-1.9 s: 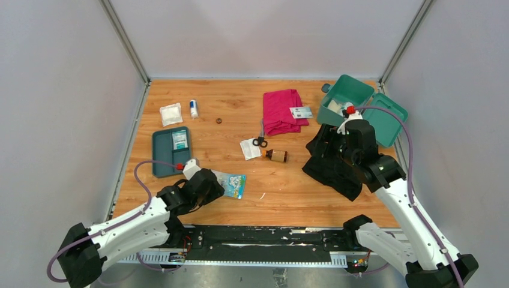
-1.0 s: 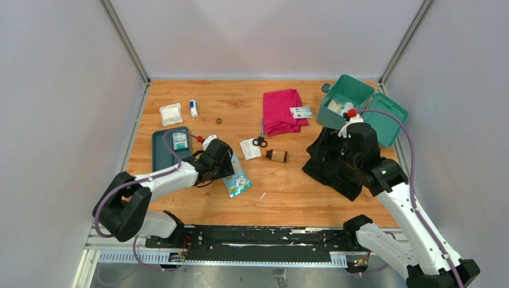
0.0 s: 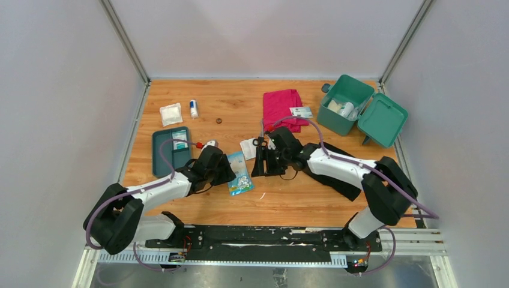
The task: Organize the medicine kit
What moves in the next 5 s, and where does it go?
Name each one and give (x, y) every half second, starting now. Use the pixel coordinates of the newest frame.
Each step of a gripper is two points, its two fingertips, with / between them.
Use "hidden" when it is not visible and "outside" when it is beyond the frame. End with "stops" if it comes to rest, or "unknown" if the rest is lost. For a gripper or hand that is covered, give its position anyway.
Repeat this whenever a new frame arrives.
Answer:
light blue printed packet: (239, 173) (242, 171) (245, 165) (247, 156) (279, 121) (343, 95) (346, 98) (342, 105) stops
robot's left gripper: (226, 179)/(235, 176) (229, 178)/(234, 176) (233, 175)/(235, 175) (218, 166)/(229, 163) (193, 154)/(215, 151) (181, 150)/(206, 150) (181, 148)/(206, 150) (181, 148)/(206, 150) (183, 144)/(207, 143) (173, 119)/(191, 114) (170, 112)/(183, 108)
robot's right gripper: (252, 175)/(264, 175) (243, 173)/(255, 173) (245, 172)/(250, 172) (248, 168)/(248, 168) (288, 123)/(288, 123) (357, 98)/(357, 98) (347, 100)/(347, 100) (346, 98)/(356, 106) (350, 97)/(361, 105) (312, 138)/(323, 142) (309, 155)/(319, 157)

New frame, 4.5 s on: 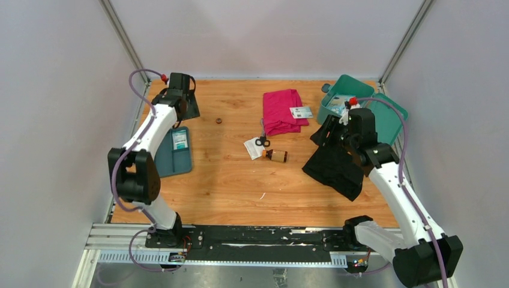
white gauze packet: hidden hidden hidden (170, 113) (179, 109) (230, 113) (265, 160) (265, 163) (275, 151) (330, 106) (347, 96)
robot's left gripper: (174, 120)/(192, 115) (170, 112)/(184, 108) (170, 115)/(182, 113) (175, 115)/(177, 115) (171, 101)/(171, 101) (229, 129)/(229, 129) (260, 172)/(260, 172) (262, 176)/(262, 176) (249, 164)/(261, 174) (227, 171)/(249, 180) (230, 175)/(250, 182)
robot's right gripper: (312, 137)/(323, 140) (309, 155)/(319, 157) (309, 157)/(318, 159) (309, 157)/(318, 158) (311, 156)/(320, 157) (302, 148)/(313, 152) (281, 153)/(290, 156) (268, 165)/(273, 166) (276, 158)/(276, 158) (339, 107)/(339, 107) (356, 94)/(356, 94)

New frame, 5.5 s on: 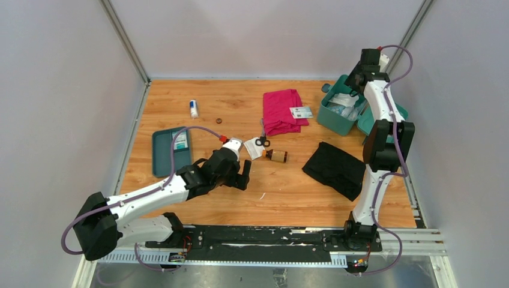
white and blue bandage roll: (193, 109) (193, 109) (193, 109) (193, 109) (193, 109) (193, 109) (193, 109) (196, 112) (240, 119) (276, 152) (279, 157)
robot's left gripper: (228, 172)/(248, 178) (223, 164)/(245, 170) (199, 153)/(221, 152) (181, 153)/(197, 148) (182, 131)/(197, 128) (185, 110)/(199, 107) (188, 112)/(199, 109) (194, 114)/(199, 113) (235, 127)/(240, 126) (275, 161)/(279, 162) (277, 165)/(281, 165)
robot's right gripper: (350, 85)/(360, 91) (363, 81)/(373, 87) (329, 113)/(340, 117) (322, 148)/(332, 150) (319, 158)/(328, 159) (318, 161)/(327, 163) (318, 161)/(325, 163) (318, 161)/(324, 162) (309, 154)/(314, 157) (285, 149)/(293, 156) (278, 156)/(284, 160)

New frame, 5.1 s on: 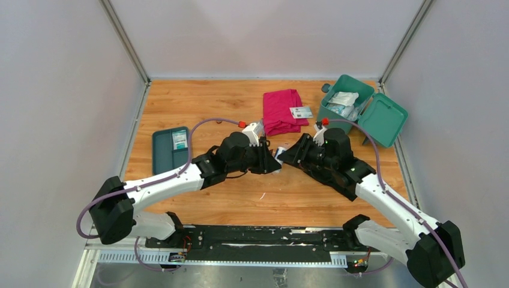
white and blue bandage roll: (279, 157) (291, 144) (319, 119) (350, 101) (356, 102) stops
robot's left gripper: (276, 165)/(281, 166) (271, 164)/(285, 166) (231, 152)/(253, 153) (216, 164)/(238, 166) (211, 164)/(233, 166) (203, 162)/(225, 163) (188, 157)/(204, 153) (195, 135)/(211, 131) (209, 122)/(225, 119) (213, 120)/(224, 119) (216, 122)/(223, 121)
robot's right gripper: (278, 156)/(283, 160) (284, 155)/(284, 155) (328, 115)/(328, 115) (352, 97)/(353, 97) (356, 86)/(366, 90) (330, 106)/(340, 110) (303, 146)/(311, 147) (307, 162)/(315, 162) (307, 169)/(315, 170) stops

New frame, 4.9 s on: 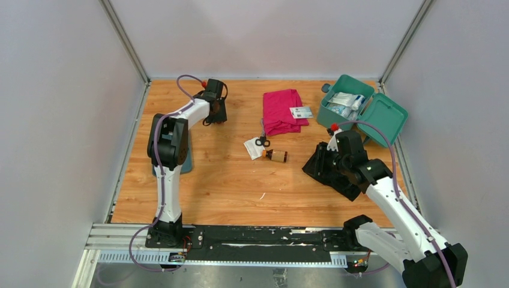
small round brown tin: (219, 121) hidden hidden hidden hidden (241, 175) (241, 175) hidden hidden hidden hidden
robot's left gripper: (215, 122)/(223, 121) (218, 121)/(224, 120) (229, 135)/(234, 135) (237, 166)/(242, 167) (235, 174)/(250, 176) (214, 147)/(233, 148) (167, 148)/(190, 146) (161, 152)/(186, 151) stops
robot's right gripper: (307, 170)/(315, 171) (307, 171)/(315, 172) (307, 171)/(315, 172) (307, 171)/(315, 172) (307, 171)/(316, 172) (288, 177)/(300, 176) (247, 175)/(262, 170) (239, 177)/(251, 170) (238, 178)/(249, 172) (240, 176)/(245, 173) (243, 169)/(248, 166)

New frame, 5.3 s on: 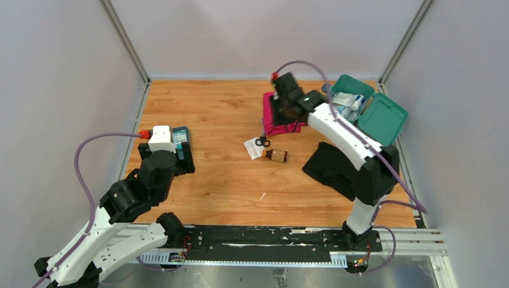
dark teal divided tray: (172, 152) (172, 152) (172, 152) (172, 152) (172, 152) (172, 152) (173, 152) (191, 152) (210, 159) (222, 162) (226, 162)
robot's left gripper: (164, 153)/(191, 151) (165, 153)/(192, 152) (167, 153)/(193, 152) (177, 153)/(202, 154) (178, 152)/(198, 145) (184, 159)/(196, 154) (191, 157)/(194, 156) (212, 157)/(212, 157) (231, 172)/(232, 172) (238, 172)/(246, 171) (245, 169)/(254, 168)
robot's right gripper: (273, 124)/(279, 122) (343, 91)/(349, 92) (339, 99)/(353, 102) (338, 90)/(352, 95) (299, 157)/(311, 157) (305, 163)/(318, 162) (307, 164)/(320, 164) (308, 166)/(321, 165) (306, 166)/(319, 166) stops

